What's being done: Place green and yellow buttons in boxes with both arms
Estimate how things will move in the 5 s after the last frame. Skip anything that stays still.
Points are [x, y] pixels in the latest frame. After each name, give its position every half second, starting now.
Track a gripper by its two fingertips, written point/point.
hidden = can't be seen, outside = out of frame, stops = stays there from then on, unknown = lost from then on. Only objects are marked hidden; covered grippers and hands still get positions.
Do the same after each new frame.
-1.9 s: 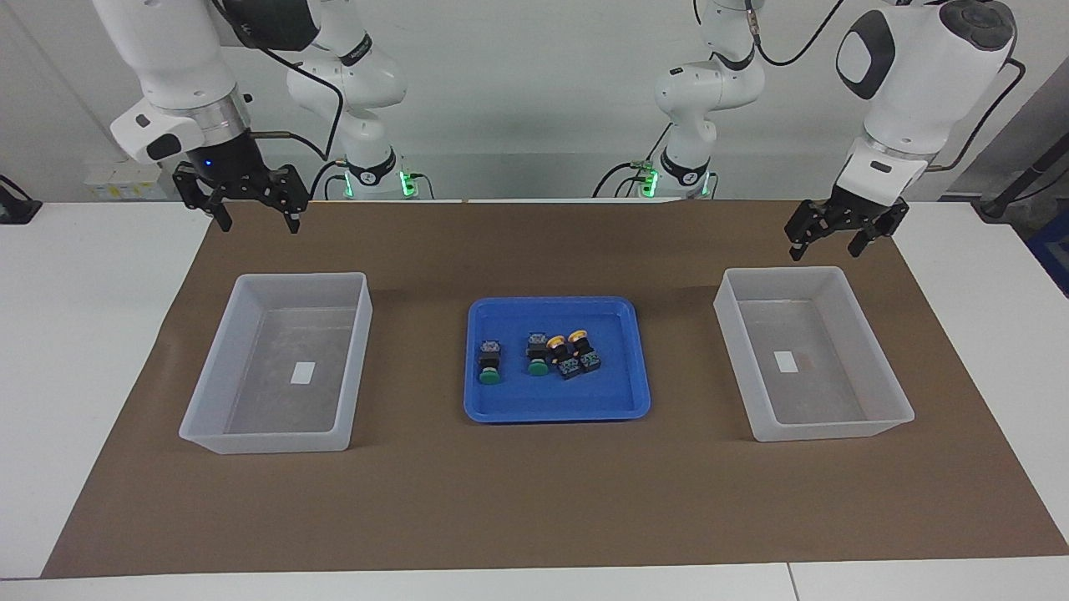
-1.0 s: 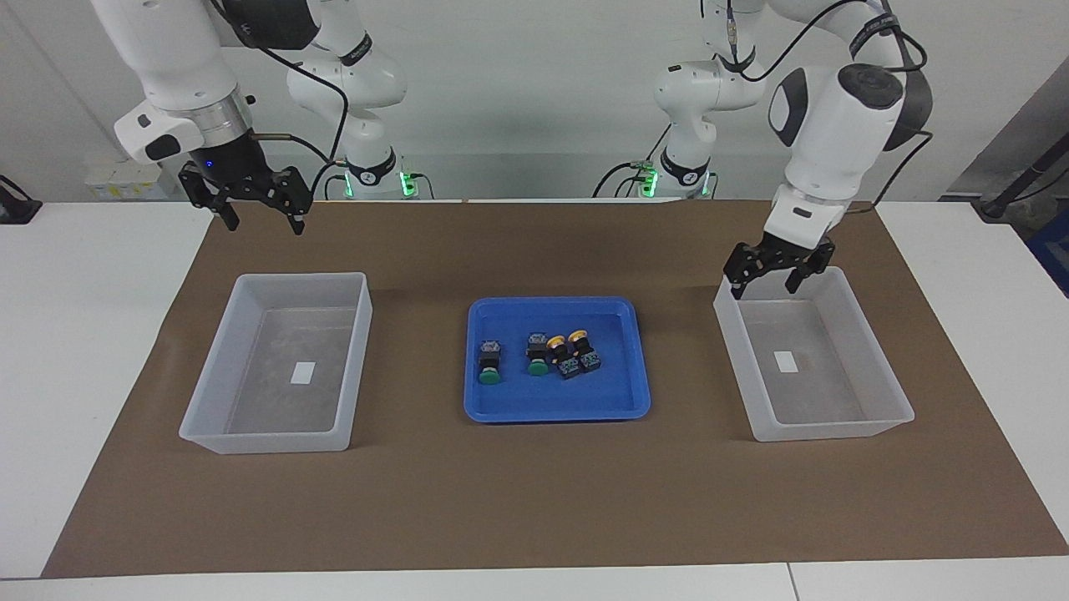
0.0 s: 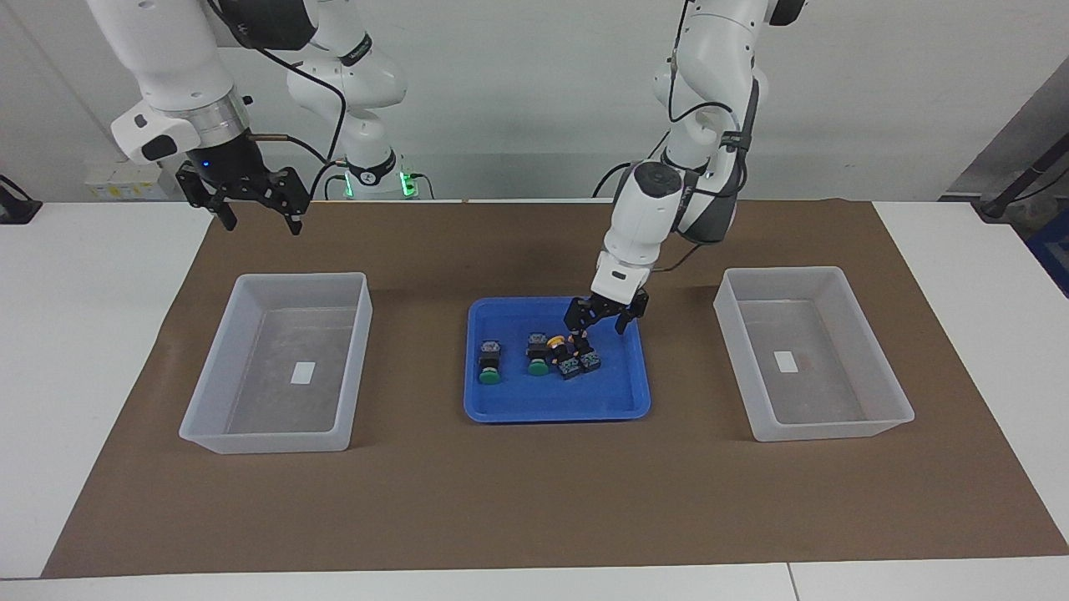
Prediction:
green button: [489, 361] [489, 361] [489, 361] [489, 361] [489, 361] [491, 361] [496, 362] [473, 364] [368, 356] [286, 369] [285, 401]
yellow button: [585, 349] [585, 349] [585, 349] [587, 349] [596, 350] [623, 348] [692, 330] [762, 311] [788, 308] [781, 320] [763, 341]
robot's left gripper: [578, 344]/[618, 335] [564, 353]/[602, 343] [569, 355]/[600, 347] [572, 356]/[598, 349] [579, 356]/[592, 353] [604, 356]/[618, 352] [675, 332]/[689, 327] [758, 304]/[774, 303] [776, 306]/[792, 306] [770, 317]/[785, 317] [767, 314]/[796, 315]
robot's right gripper: [234, 226]/[295, 230] [236, 229]/[297, 233] [294, 264]/[354, 265] [375, 316]/[430, 316] [442, 345]/[493, 345] [462, 352]/[509, 353] [485, 358]/[520, 358] [481, 364]/[500, 365] [360, 348]/[382, 352] [279, 362]/[301, 364] [278, 395]/[302, 397]

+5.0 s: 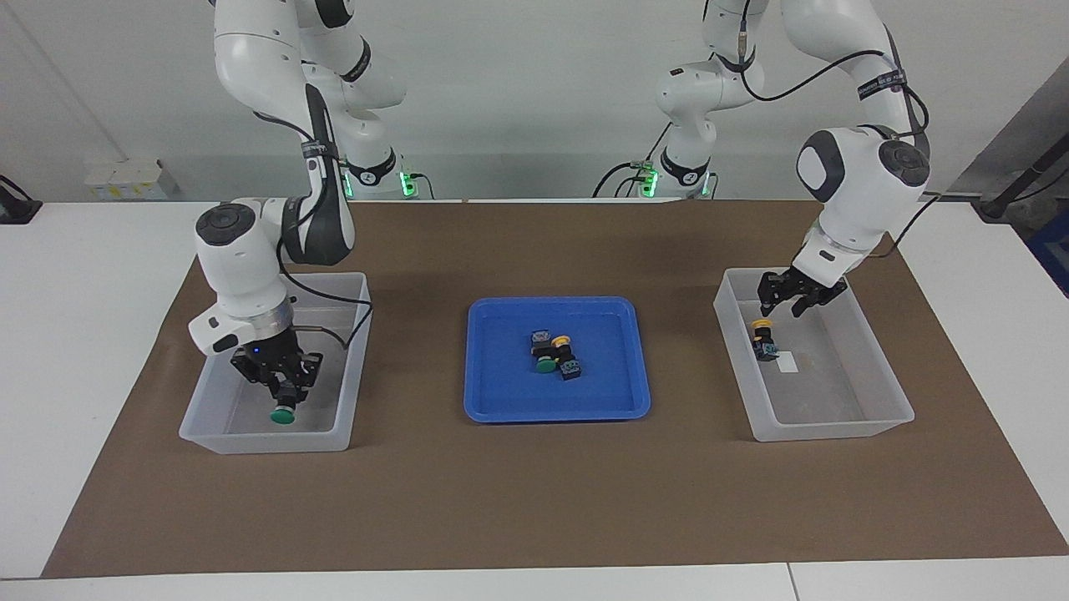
green button: [543, 352] [543, 352] [543, 352] [543, 352] [543, 352] [543, 352] [540, 354] [529, 355] [409, 346] [335, 355] [264, 395]
robot's left gripper: [768, 315]/[795, 315] [769, 311]/[803, 311] [702, 316]/[731, 311] [641, 324]/[665, 317] [600, 345]/[622, 337] [600, 348]/[621, 341] [599, 348]/[621, 341] [594, 349]/[616, 342] [569, 354]/[591, 347] [551, 350]/[573, 344] [549, 356]/[568, 350]
robot's right gripper: [278, 395]/[301, 396] [277, 386]/[330, 388] [396, 363]/[449, 360] [474, 364]/[523, 356] [509, 366]/[555, 357] [520, 365]/[557, 357] [526, 370]/[553, 366] [527, 371]/[542, 369] [410, 358]/[429, 358] [285, 374]/[304, 373] [257, 408]/[275, 407]

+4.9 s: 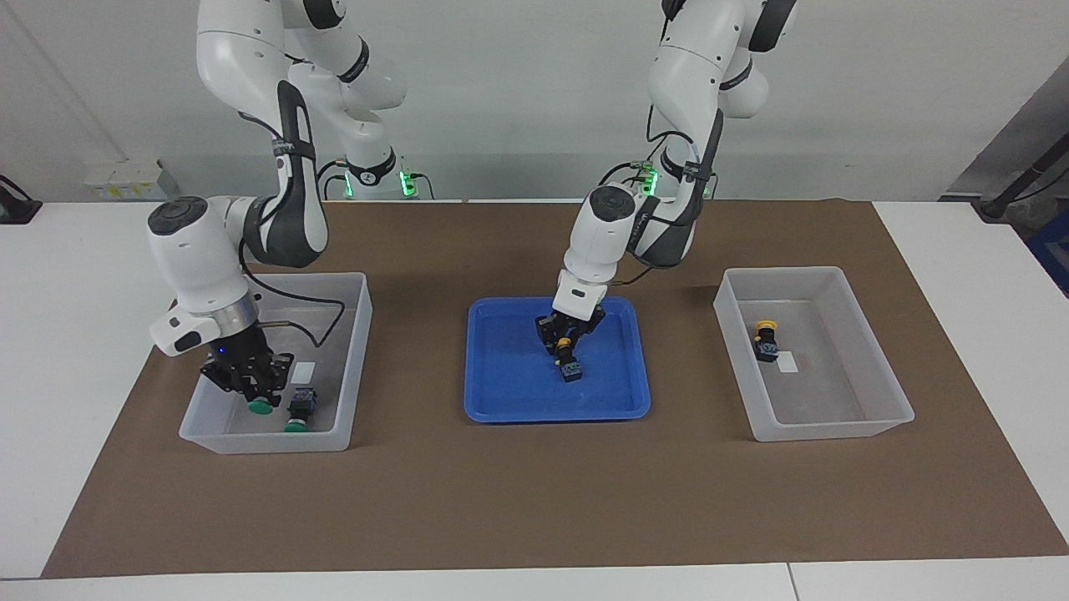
yellow button: [568, 359] [569, 360] [592, 372] [686, 368] [778, 337] [819, 333] [822, 341] [814, 350] [805, 354] stops
robot's left gripper: [549, 355]/[569, 349] [558, 360]/[575, 355] [600, 376]/[617, 369] [690, 357]/[710, 351] [769, 316]/[790, 315] [812, 321]/[833, 323] [815, 335]/[836, 335] [802, 334]/[832, 334] [798, 325]/[826, 324] [775, 308]/[804, 305] [777, 259]/[817, 255]
robot's right gripper: [256, 403]/[274, 403] [250, 411]/[286, 410] [242, 385]/[295, 385] [257, 327]/[313, 330] [229, 261]/[289, 265] [222, 250]/[283, 256] stops

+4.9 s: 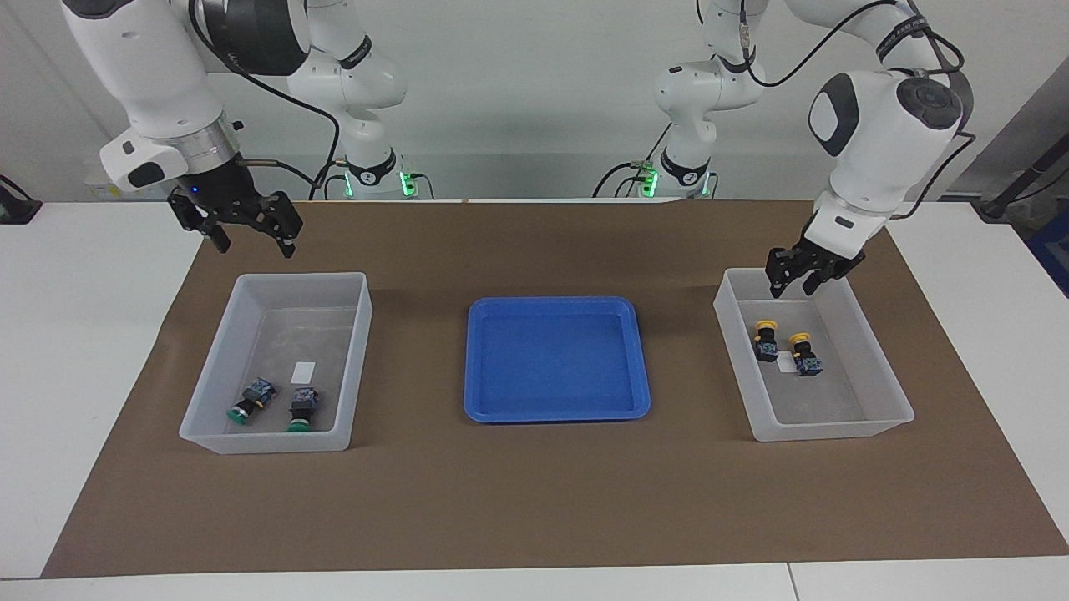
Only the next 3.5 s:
robot's left gripper: [778, 268]/[812, 265] [775, 246]/[828, 241] [782, 249]/[834, 244] stops

